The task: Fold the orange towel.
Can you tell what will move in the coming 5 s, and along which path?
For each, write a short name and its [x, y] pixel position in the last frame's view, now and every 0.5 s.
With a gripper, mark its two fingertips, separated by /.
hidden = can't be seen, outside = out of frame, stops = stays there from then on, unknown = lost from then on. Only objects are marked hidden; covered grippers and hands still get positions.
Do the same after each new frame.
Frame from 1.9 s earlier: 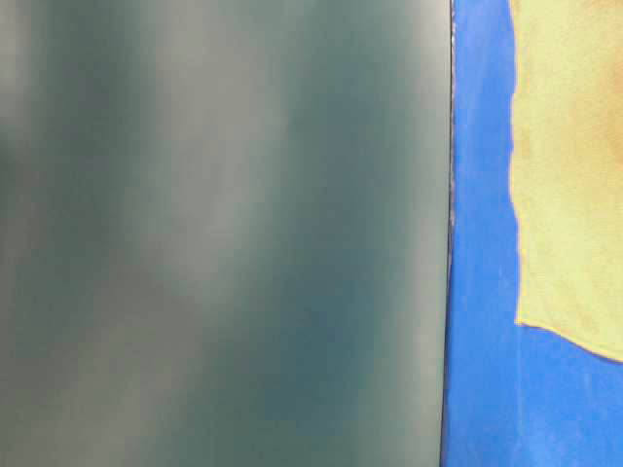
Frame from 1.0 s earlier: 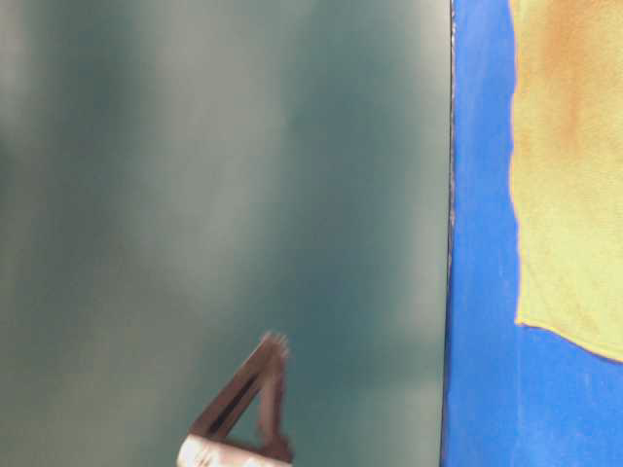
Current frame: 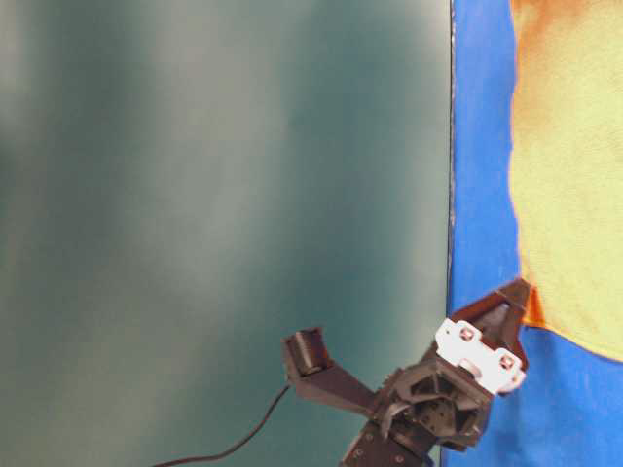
orange towel: [570, 171] [569, 171] [561, 167] [572, 168] [584, 169] [596, 170] [604, 176] [607, 167] [607, 161] stops
robot's left gripper: [483, 302]/[507, 279] [508, 296]/[511, 294] [483, 291]/[486, 289] [459, 284]/[462, 282] [485, 318]/[489, 318] [577, 363]/[582, 366] outside outside [603, 370]/outside [485, 327]/[522, 339] [538, 320]/[579, 325]
robot's right gripper: outside outside [468, 0]/outside outside outside outside outside outside outside outside outside

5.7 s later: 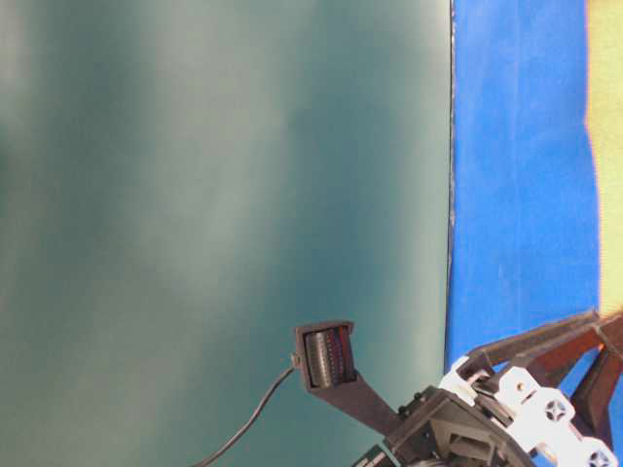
orange towel: [607, 161] [546, 167] [485, 173] [441, 179] [466, 166] [475, 87] [461, 52] [448, 18] [491, 21] [555, 76] [557, 148]
robot's left gripper: [582, 317]/outside [617, 326]/outside [435, 330]/[439, 331] [338, 325]/[340, 326] [345, 257]/[347, 258] [380, 75]/[384, 72] outside outside outside [578, 73]/[585, 69] [619, 135]/outside
robot's right gripper: outside outside outside outside outside [330, 99]/[326, 89] [325, 143]/[320, 132] [321, 53]/[316, 43] [361, 70]/[355, 61] [423, 180]/[416, 170] [425, 199]/[417, 188]

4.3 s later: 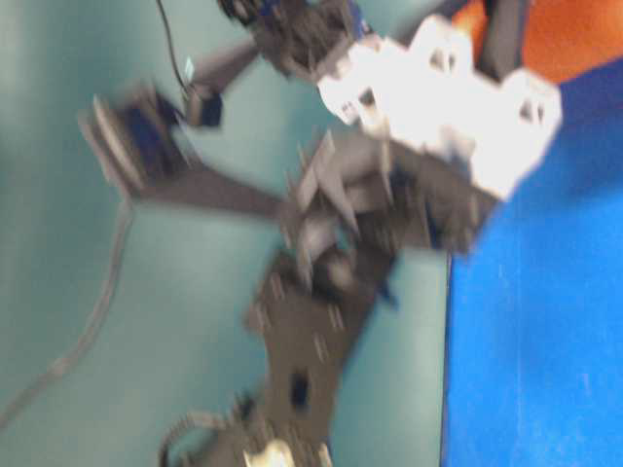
orange towel: [555, 31] [555, 140] [560, 159] [563, 165] [563, 165] [563, 165] [563, 165] [563, 166] [563, 166] [558, 166] [549, 167]
robot's left gripper: outside [617, 128]/outside outside [470, 286]/[507, 300] [348, 320]/[359, 320] [338, 313]/[350, 305] [383, 262]/[403, 237] [468, 246]/[494, 218] [479, 234]/[482, 231] [476, 234]/[479, 231] [447, 229]/[449, 226]
robot's right gripper: [403, 143]/[396, 132] [422, 200]/[414, 189] [436, 210]/[413, 179] [404, 189]/[384, 165] [359, 68]/[345, 62] [347, 66]/[337, 56] [428, 127]/[412, 104] [497, 115]/[478, 91] [496, 112]/[489, 102] [485, 115]/[479, 105] [457, 112]/[451, 101]

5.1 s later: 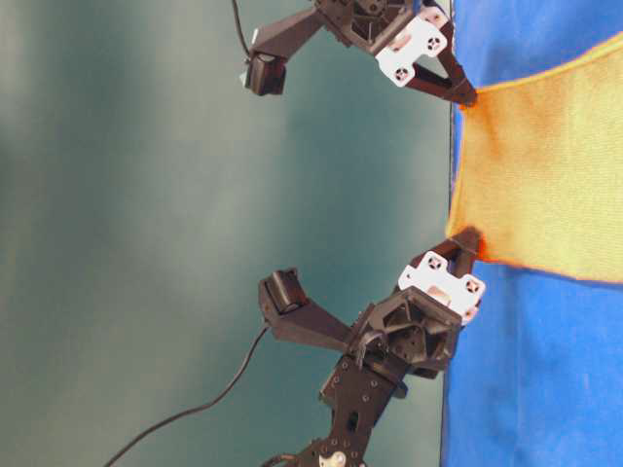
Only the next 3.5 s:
orange towel: [547, 167] [561, 156] [576, 145] [587, 139] [590, 152] [590, 154] stops
robot's left gripper: [451, 231]/[453, 227] [454, 230]/[458, 227] [531, 244]/[536, 243] [605, 253]/[612, 252] outside [555, 283]/[602, 290] [386, 348]/[413, 377] outside
robot's right gripper: [456, 111]/[451, 101] [461, 76]/[454, 72] [533, 12]/[521, 17] outside outside [552, 4]/[515, 28] outside outside

